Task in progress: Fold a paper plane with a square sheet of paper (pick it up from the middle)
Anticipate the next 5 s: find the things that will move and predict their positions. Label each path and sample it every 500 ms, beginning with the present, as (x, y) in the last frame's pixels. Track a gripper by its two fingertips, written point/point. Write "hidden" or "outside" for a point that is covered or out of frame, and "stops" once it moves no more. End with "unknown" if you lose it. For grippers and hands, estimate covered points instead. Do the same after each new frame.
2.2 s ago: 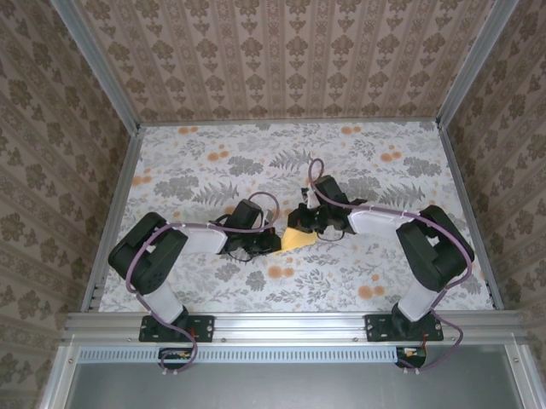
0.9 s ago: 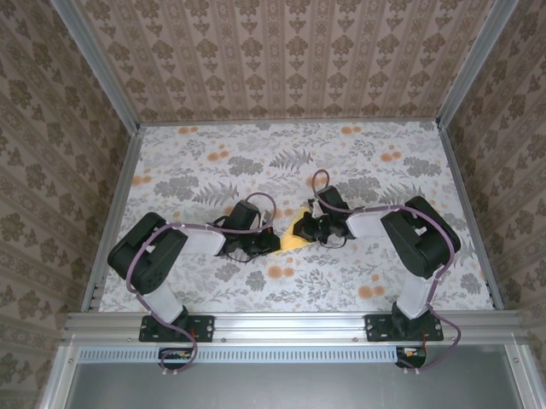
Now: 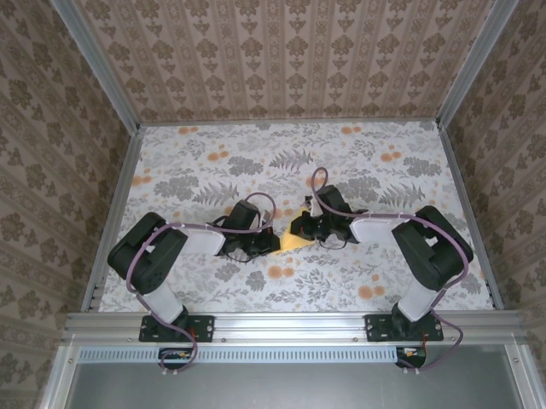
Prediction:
robot's left gripper: (279, 248)/(280, 248) (279, 248)/(279, 248) (279, 248)/(280, 248) (279, 248)/(280, 248) (284, 237)/(286, 236) (290, 236)/(291, 236) (287, 240)/(288, 240) (287, 241)/(287, 240) (287, 240)/(288, 240) (287, 240)/(288, 240) (285, 232)/(295, 230)
robot's right gripper: (290, 231)/(291, 231) (294, 232)/(294, 232) (319, 216)/(320, 217) (326, 208)/(327, 209) (308, 219)/(308, 219) (303, 220)/(304, 221) (302, 222)/(302, 222) (319, 211)/(320, 211) (321, 206)/(322, 207) (311, 219)/(312, 219) (322, 204)/(326, 207)

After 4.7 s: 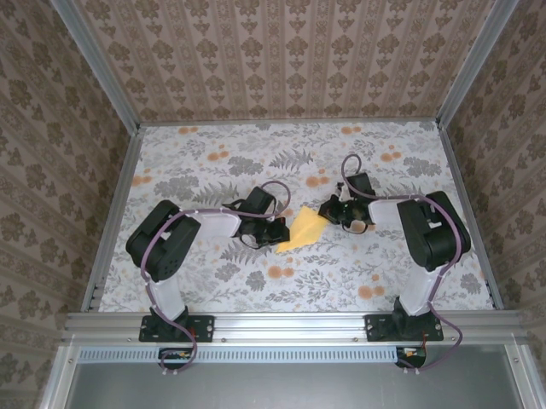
yellow folded paper: (303, 228) (303, 228) (301, 229) (300, 228) (294, 220) (283, 203) (280, 198) (275, 201) (257, 205) (260, 214) (262, 216)
robot's left gripper: (287, 240)/(288, 240) (278, 218)/(289, 215) (253, 219)/(268, 213) (246, 221)/(263, 214) (246, 217)/(267, 208) (263, 210)/(275, 201) (274, 201)/(276, 199) (273, 202)/(273, 201) (249, 204)/(250, 204) (252, 208)/(256, 210) (255, 211)/(273, 210)
robot's right gripper: (318, 214)/(319, 214) (323, 209)/(330, 216) (307, 221)/(315, 228) (300, 219)/(304, 224) (292, 209)/(292, 210) (282, 190)/(283, 191) (281, 189)/(281, 190) (288, 189)/(294, 197) (311, 192)/(326, 199) (322, 205)/(339, 213) (314, 214)/(329, 220)

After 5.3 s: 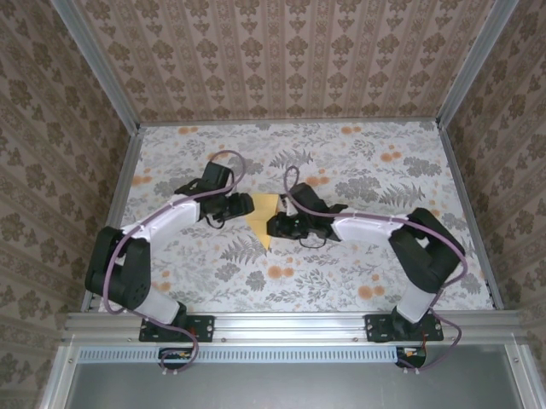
yellow folded paper: (262, 216) (262, 217) (266, 219) (276, 220) (276, 222) (280, 234) stops
robot's left gripper: (234, 213)/(249, 208) (223, 221)/(238, 215) (225, 220)/(239, 214) (230, 221)/(243, 214) (231, 220)/(244, 213) (236, 225)/(249, 218) (251, 245)/(263, 237) (261, 244)/(272, 235) (266, 247)/(276, 238) (271, 243)/(277, 238) (276, 237)/(276, 237)
robot's right gripper: (268, 230)/(274, 231) (258, 242)/(262, 243) (277, 248)/(281, 248) (280, 235)/(285, 236) (272, 230)/(278, 230) (278, 237)/(284, 235) (286, 241)/(293, 241) (290, 240)/(295, 242) (291, 239)/(296, 241) (292, 239)/(296, 241) (290, 233)/(300, 235)

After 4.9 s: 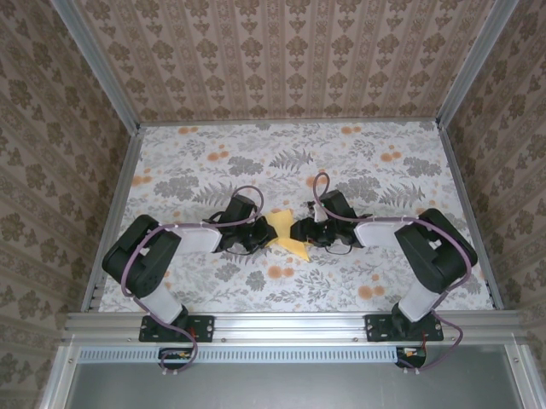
robot's left gripper: (276, 238)/(276, 237) (277, 237)/(278, 237) (277, 236)/(278, 236) (277, 238)/(277, 237) (269, 232)/(275, 226) (254, 226)/(263, 216) (265, 231)/(272, 226) (271, 230)/(275, 226) (274, 233)/(278, 229) (278, 228)/(281, 225) (279, 228)/(281, 227)
robot's right gripper: (290, 235)/(299, 239) (293, 243)/(302, 238) (286, 254)/(298, 240) (282, 251)/(290, 241) (285, 244)/(286, 243) (285, 242)/(285, 242) (280, 236)/(280, 236) (282, 234)/(282, 234) (284, 235)/(284, 235) stops

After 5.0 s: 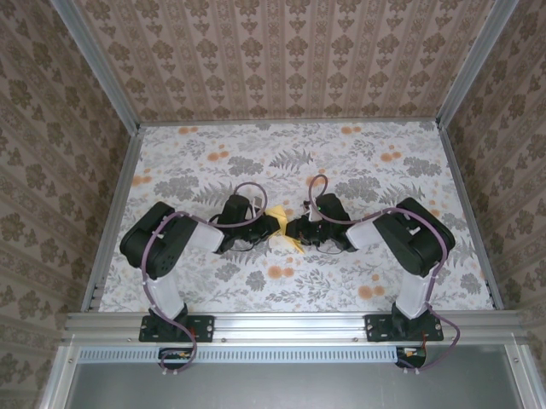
robot's right gripper: (283, 233)/(287, 235) (287, 235)/(294, 236) (289, 245)/(294, 242) (289, 243)/(293, 241) (290, 242)/(290, 242) (289, 242)/(290, 242) (289, 241)/(289, 241) (287, 241)/(290, 241) (290, 247)/(293, 247) (291, 248)/(294, 249) (292, 252)/(294, 252)

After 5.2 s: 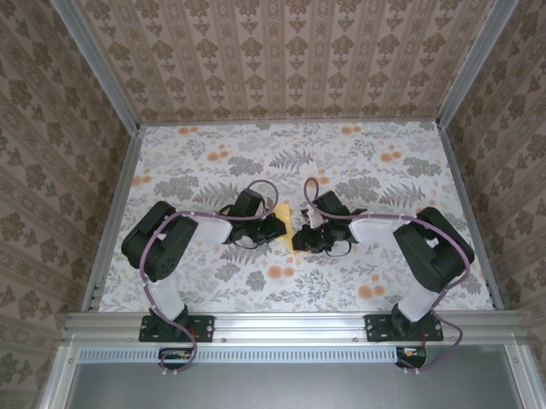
robot's left gripper: (283, 234)/(285, 233) (283, 234)/(285, 233) (283, 234)/(285, 233) (283, 234)/(284, 233) (284, 236)/(286, 235) (285, 236)/(287, 235) (278, 216)/(282, 215) (279, 224)/(283, 223) (281, 224)/(283, 223) (274, 216)/(277, 215) (263, 206)/(265, 205)
robot's right gripper: (292, 249)/(296, 249) (287, 247)/(289, 247) (289, 251)/(290, 252) (290, 253)/(291, 254) (298, 263)/(300, 263) (288, 247)/(289, 247) (291, 250)/(292, 250) (292, 252)/(293, 252) (293, 254)/(294, 254) stops

